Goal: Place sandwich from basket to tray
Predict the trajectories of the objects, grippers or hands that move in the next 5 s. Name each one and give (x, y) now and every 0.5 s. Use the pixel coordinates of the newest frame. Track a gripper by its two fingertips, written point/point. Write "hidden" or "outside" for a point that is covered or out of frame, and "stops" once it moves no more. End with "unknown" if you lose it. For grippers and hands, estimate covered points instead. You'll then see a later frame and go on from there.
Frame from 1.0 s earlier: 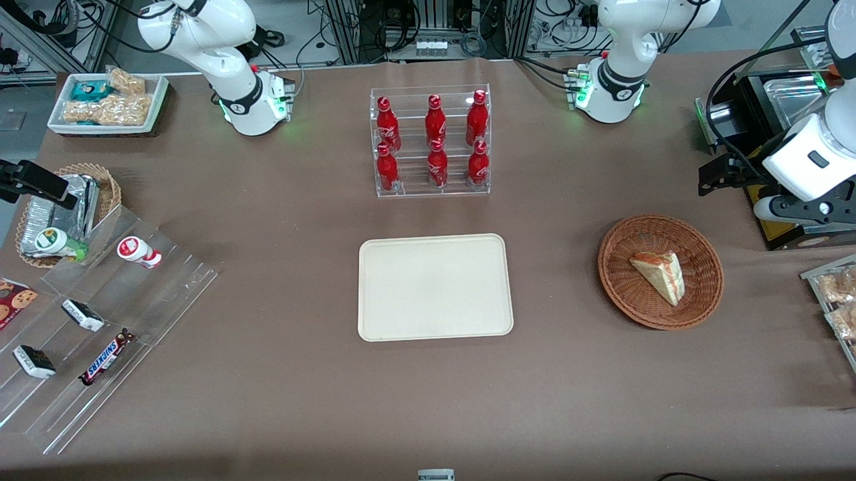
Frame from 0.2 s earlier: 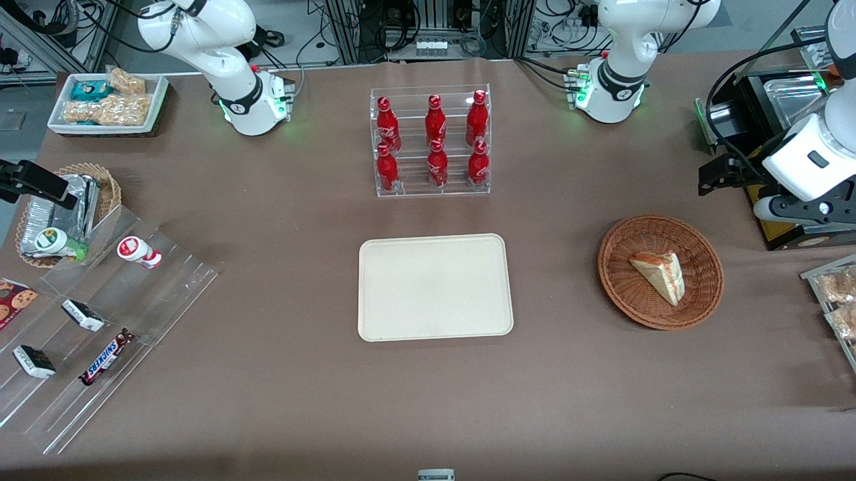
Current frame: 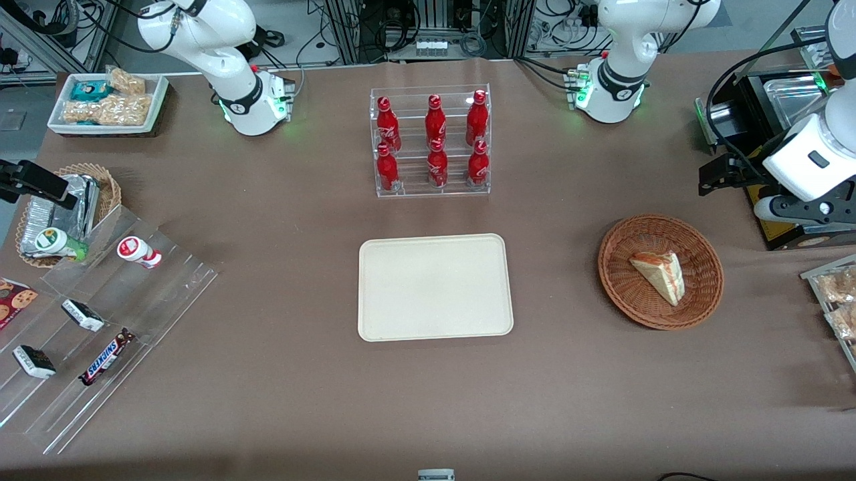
triangular sandwich: (661, 275) (661, 275) (661, 275) (661, 275) (661, 275) (660, 275) (628, 278) (532, 286) (462, 289) (433, 290) (431, 290)
gripper: (704, 190)/(760, 194) (709, 206)/(761, 207) (686, 241)/(729, 236) (670, 265)/(699, 242) (657, 275)/(677, 248) (662, 270)/(670, 260) (633, 271)/(640, 265) (534, 268)/(539, 265) (452, 275)/(457, 274) (431, 271)/(436, 270) (415, 278)/(439, 273)

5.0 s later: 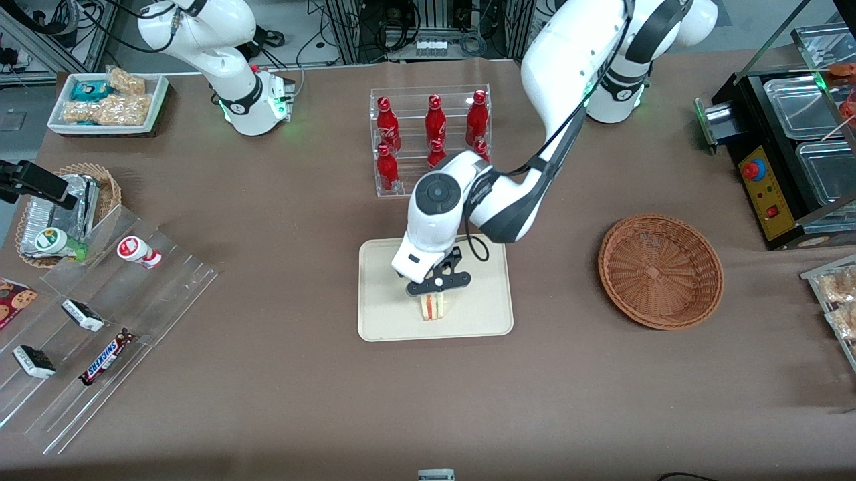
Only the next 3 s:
gripper: (414, 277)/(439, 272) (446, 256)/(489, 244) (553, 270)/(597, 257) (642, 248)/(689, 241) (693, 215)/(746, 214) (698, 203)/(753, 209) (693, 195)/(748, 201)

